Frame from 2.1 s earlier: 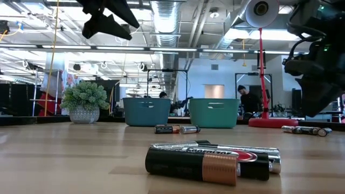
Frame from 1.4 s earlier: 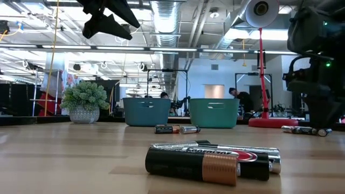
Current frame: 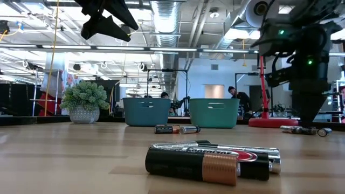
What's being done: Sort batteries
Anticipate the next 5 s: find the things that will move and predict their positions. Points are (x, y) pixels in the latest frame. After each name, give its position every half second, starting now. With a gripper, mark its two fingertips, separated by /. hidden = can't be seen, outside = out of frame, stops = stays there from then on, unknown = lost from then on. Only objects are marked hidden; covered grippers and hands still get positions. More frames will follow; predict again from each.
black and copper battery: (303, 129) (299, 107) (295, 85) (251, 88) (208, 96) hidden hidden hidden hidden hidden hidden
silver and black battery: (290, 129) (270, 129) (251, 129) (236, 129) (224, 129) (217, 129) (210, 129) stops
robot's left gripper: (132, 39)/(139, 29) (132, 39)/(138, 29) (129, 48)/(133, 44) (131, 75)/(134, 73) (121, 75)/(122, 73) (121, 65)/(123, 63) (121, 65)/(123, 63) (121, 66)/(123, 63) (121, 65)/(123, 63) (127, 59)/(130, 56) (130, 56)/(133, 53)
robot's right gripper: (306, 129)/(308, 126) (308, 138)/(308, 138) (306, 92)/(307, 92) (236, 63)/(236, 63) (212, 108)/(212, 108) (207, 119)/(210, 119) (205, 101)/(211, 102) (222, 50)/(227, 51) (259, 36)/(267, 37) (287, 83)/(302, 84) (289, 111)/(304, 112)

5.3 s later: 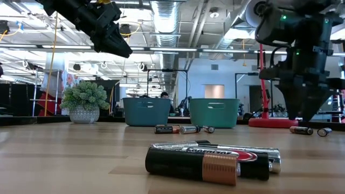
black and copper battery: (301, 130) (305, 130) (307, 130) (284, 114) (256, 93) (228, 73) hidden hidden hidden hidden hidden
robot's left gripper: (130, 56)/(133, 53) (130, 56)/(132, 53) (130, 56)/(132, 53) (130, 55)/(132, 53) (130, 55)/(132, 53) (127, 60)/(129, 58) (124, 63)/(125, 62) (121, 65)/(123, 64) (121, 65)/(123, 64) (122, 64)/(124, 63) (135, 59)/(137, 57)
robot's right gripper: (292, 121)/(307, 122) (303, 134)/(318, 135) (307, 134)/(310, 134) (302, 121)/(303, 121) (288, 81)/(289, 81) (233, 67)/(234, 67) (209, 105)/(210, 105) (205, 117)/(209, 117) (204, 106)/(210, 106) (227, 67)/(233, 69) (271, 64)/(277, 68)

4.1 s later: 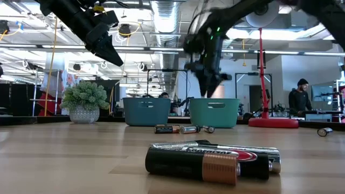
black and copper battery: (168, 128) (168, 128) (168, 128) (168, 128) (168, 128) (168, 128) (171, 126) (186, 114) (201, 102) hidden hidden
robot's left gripper: (122, 64)/(123, 64) (124, 62)/(125, 61) (140, 62)/(142, 61) (160, 86)/(164, 86) (167, 118)/(172, 119) (164, 138)/(167, 141) (168, 130)/(169, 130) (179, 78)/(180, 78) (201, 81)/(202, 81) (211, 109)/(212, 109) (211, 107)/(213, 107)
robot's right gripper: (203, 96)/(209, 97) (238, 64)/(243, 67) (279, 69)/(285, 73) (309, 81)/(316, 85) (320, 74)/(325, 80) (320, 74)/(325, 80) (320, 75)/(325, 80) (313, 77)/(319, 81) (300, 84)/(308, 87) (297, 86)/(306, 90) (297, 86)/(306, 90)

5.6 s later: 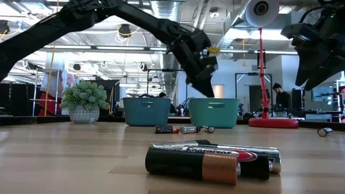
silver and black battery: (190, 130) (190, 130) (190, 130) (190, 130) (190, 130) (187, 130) (184, 130) stops
robot's left gripper: (210, 97)/(212, 97) (200, 70)/(203, 68) (196, 72)/(198, 71) (173, 80)/(176, 79) (192, 96)/(200, 92) (190, 109)/(196, 108) (191, 126)/(198, 126) (189, 133)/(195, 134) (205, 114)/(210, 116) (209, 104)/(199, 111) (214, 113)/(204, 119)
robot's right gripper: (297, 86)/(306, 90) (297, 86)/(306, 90) (296, 85)/(304, 89) (301, 84)/(307, 88) (306, 84)/(312, 87) stops

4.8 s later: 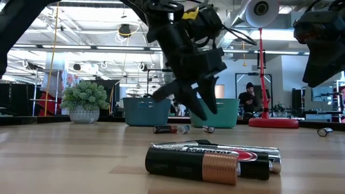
silver and black battery: (208, 129) (208, 129) (208, 129) (207, 129) (210, 111) (201, 68) hidden hidden hidden hidden hidden
robot's left gripper: (214, 113)/(205, 120) (210, 124)/(200, 129) (203, 135)/(197, 137) (198, 136)/(196, 137) (208, 113)/(206, 114) (198, 71)/(198, 71) (156, 94)/(156, 94) (150, 109)/(150, 110) (146, 112)/(147, 113) (150, 110)/(151, 110) (168, 86)/(170, 85)
robot's right gripper: (305, 82)/(311, 87) (304, 82)/(311, 87) (304, 83)/(311, 87) (302, 83)/(309, 87) (302, 83)/(309, 87) (302, 83)/(308, 87) (303, 84)/(309, 88) (294, 87)/(301, 90) (290, 88)/(297, 91) stops

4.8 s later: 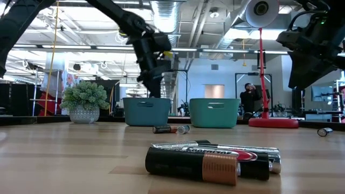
black and copper battery: (165, 129) (165, 129) (165, 129) (165, 129) (165, 129) (163, 130) (164, 113) (167, 92) (189, 85) hidden hidden
robot's left gripper: (157, 98)/(159, 98) (183, 74)/(186, 73) (166, 82)/(169, 82) (154, 94)/(157, 94) (161, 94)/(167, 93) (161, 132)/(167, 134) (154, 145)/(155, 146) (157, 103)/(158, 103) (191, 79)/(192, 79) (208, 108)/(209, 108) (210, 108)/(213, 108)
robot's right gripper: (290, 88)/(297, 91) (292, 89)/(299, 91) (295, 88)/(301, 91) (300, 87)/(305, 90) (299, 87)/(305, 90) (299, 87)/(304, 90) (300, 88)/(305, 90) (299, 87)/(304, 90) (296, 87)/(303, 90) (290, 88)/(298, 91) (288, 90)/(297, 92)

